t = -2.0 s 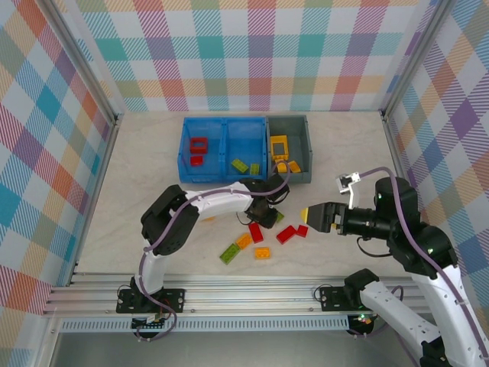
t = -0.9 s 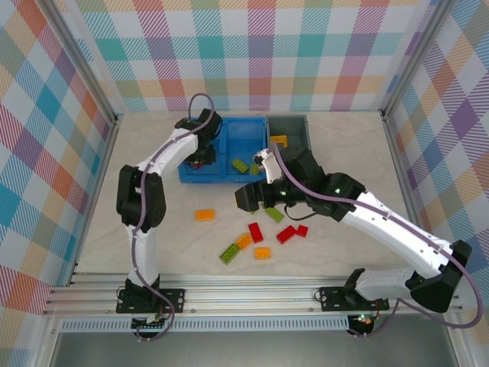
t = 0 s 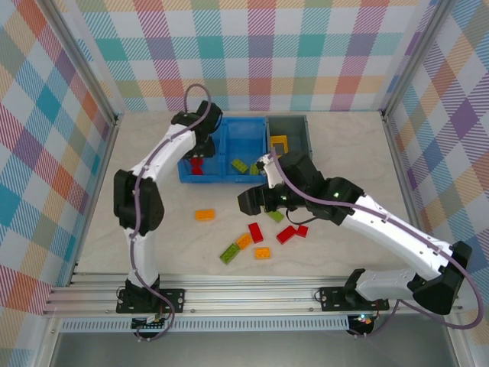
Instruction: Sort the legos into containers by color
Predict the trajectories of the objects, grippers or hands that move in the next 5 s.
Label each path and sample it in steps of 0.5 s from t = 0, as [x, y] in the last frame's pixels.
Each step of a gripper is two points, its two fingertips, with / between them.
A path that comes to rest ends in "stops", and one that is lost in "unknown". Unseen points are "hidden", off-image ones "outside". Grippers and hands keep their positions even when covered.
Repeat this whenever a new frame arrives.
long orange lego brick: [204, 215] [204, 215] [204, 215] hidden hidden hidden [292, 155] [293, 155] stops
long red lego brick: [255, 232] [255, 232] [255, 232] [255, 232] [255, 232] [255, 232] [255, 232] [255, 232] [255, 232] [256, 233] [246, 217]
robot's left gripper: [191, 154]/[203, 154] [156, 189]/[172, 183] [139, 225]/[151, 218] [141, 225]/[152, 218] [178, 214]/[188, 208] [247, 201]/[261, 201] [254, 191]/[269, 191] [250, 199]/[266, 200] [246, 221]/[265, 222] [246, 228]/[263, 227] [253, 228]/[262, 227]
robot's right gripper: [238, 201]/[257, 194] [218, 234]/[233, 216] [204, 225]/[216, 205] [204, 218]/[210, 210] [232, 187]/[239, 182] [289, 156]/[297, 155] [290, 151]/[299, 150] [280, 144]/[295, 142] [280, 162]/[301, 160] [295, 220]/[311, 212] [292, 219]/[308, 213]

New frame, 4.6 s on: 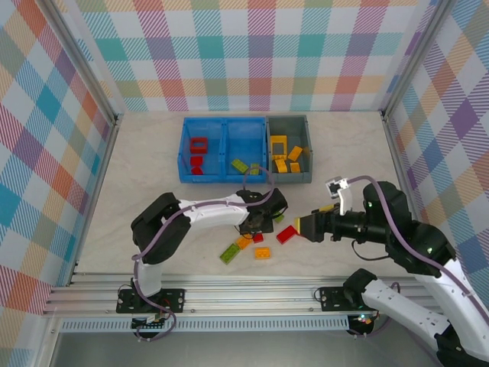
long red lego brick: [257, 233] [244, 213] [230, 193] [207, 168] stops
long green lego brick: [230, 253] [230, 253] [230, 253] [230, 253] [230, 253] [230, 253] [230, 253] [230, 254] [230, 245] [228, 232] hidden
robot's left gripper: [249, 227]/[264, 226] [255, 228]/[263, 227] [239, 198]/[247, 197] [194, 159]/[201, 157] [200, 160]/[210, 158] [193, 150]/[207, 146] [182, 210]/[197, 210] [169, 239]/[182, 240] [166, 244]/[179, 245] [182, 213]/[194, 211] [219, 191]/[234, 191]
robot's right gripper: [295, 220]/[311, 213] [292, 219]/[309, 213] [282, 214]/[296, 208] [221, 223]/[237, 209] [214, 213]/[232, 200] [222, 227]/[240, 216] [226, 252]/[250, 258] [221, 255]/[236, 264] [224, 253]/[231, 257] [233, 192]/[242, 195] [232, 150]/[240, 150]

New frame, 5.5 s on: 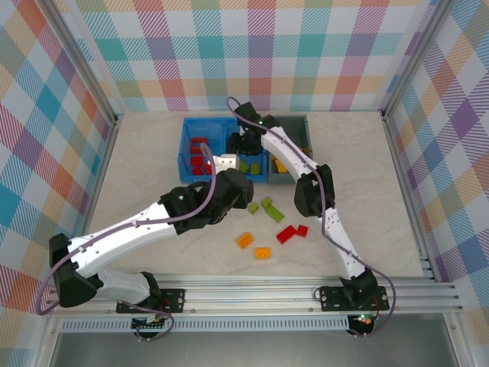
long red lego brick: [286, 234] [286, 234] [286, 234] hidden hidden hidden [209, 158] [210, 157] [212, 154] stops
robot's left gripper: [230, 183]/[247, 184] [228, 187]/[244, 187] [245, 209]/[261, 210] [278, 231]/[294, 242] [281, 233]/[293, 243] [285, 232]/[291, 236] [251, 198]/[258, 200] [205, 154]/[210, 153] [208, 144]/[213, 142] [204, 146]/[216, 142] [196, 141]/[213, 138]
robot's right gripper: [231, 151]/[243, 152] [231, 131]/[245, 131] [289, 159]/[306, 160] [323, 211]/[345, 217] [324, 217]/[345, 223] [323, 217]/[344, 223] [298, 213]/[318, 214] [212, 218]/[233, 205] [197, 197]/[218, 187] [215, 198]/[236, 190] [241, 208]/[262, 207]

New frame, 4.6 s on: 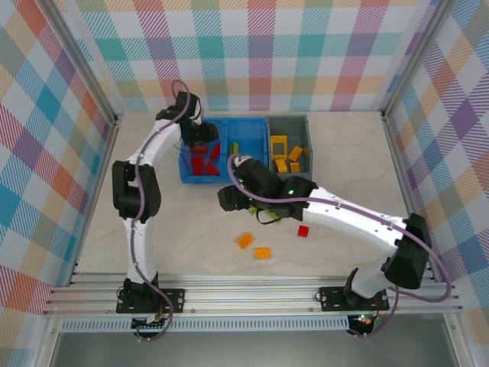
orange lego brick: [262, 252] [262, 252] [262, 252] [262, 252] hidden [291, 161] [292, 164] stops
robot's left gripper: [202, 142]/[214, 138] [201, 156]/[218, 154] [213, 233]/[229, 238] [209, 232]/[226, 236] [216, 227]/[233, 230] [255, 195]/[275, 199] [258, 192]/[278, 197] [261, 199]/[281, 204] [288, 217]/[308, 226] [299, 227]/[313, 233] [299, 228]/[309, 233]
robot's right gripper: [223, 195]/[244, 189] [243, 213]/[263, 213] [250, 254]/[278, 250] [254, 256]/[271, 253] [265, 231]/[279, 230] [282, 156]/[294, 158] [286, 163]/[298, 165] [282, 152]/[299, 156] [314, 150]/[339, 157] [335, 187]/[359, 193] [333, 193]/[355, 199]

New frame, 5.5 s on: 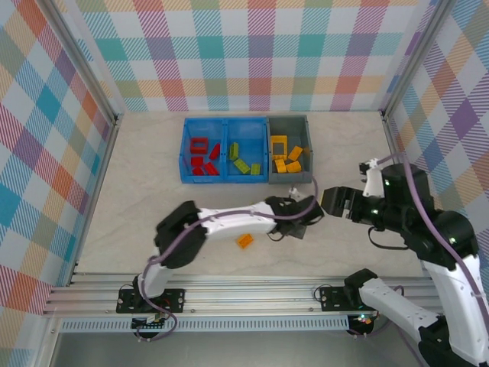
robot's left gripper: [288, 221]/[295, 223] [205, 165]/[213, 163] [206, 156]/[212, 152] [206, 160]/[216, 154] [202, 156]/[217, 150] [190, 218]/[205, 221] [181, 229]/[196, 231] [199, 222]/[212, 223] [248, 190]/[264, 192] [267, 184]/[284, 188] [268, 189]/[285, 194]
robot's right gripper: [322, 196]/[342, 200] [244, 211]/[263, 205] [211, 210]/[231, 201] [212, 209]/[233, 201] [236, 232]/[260, 231] [235, 234]/[253, 246] [238, 241]/[248, 248] [256, 221]/[264, 225] [283, 141]/[292, 143] [289, 141]/[299, 142] [284, 139]/[299, 140]

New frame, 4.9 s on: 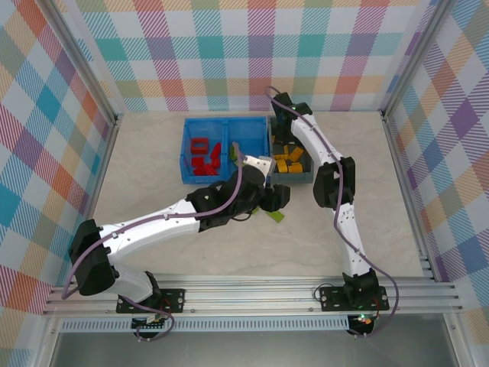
small green lego brick: [253, 208] hidden hidden hidden hidden hidden hidden hidden [253, 156] stops
robot's left gripper: [270, 186]/[287, 191] [249, 205]/[269, 208] [244, 204]/[260, 213] [249, 207]/[259, 214] [249, 204]/[261, 213] [250, 205]/[258, 210] [236, 151]/[245, 153] [243, 151]/[252, 151] [240, 149]/[256, 148] [222, 179]/[240, 178] [192, 217]/[208, 213]
robot's right gripper: [284, 141]/[300, 142] [289, 122]/[308, 124] [291, 210]/[309, 212] [291, 212]/[308, 216] [291, 212]/[307, 215] [290, 212]/[306, 215] [266, 211]/[283, 209] [260, 201]/[278, 198] [264, 207]/[284, 203] [265, 214]/[283, 206] [261, 208]/[273, 202]

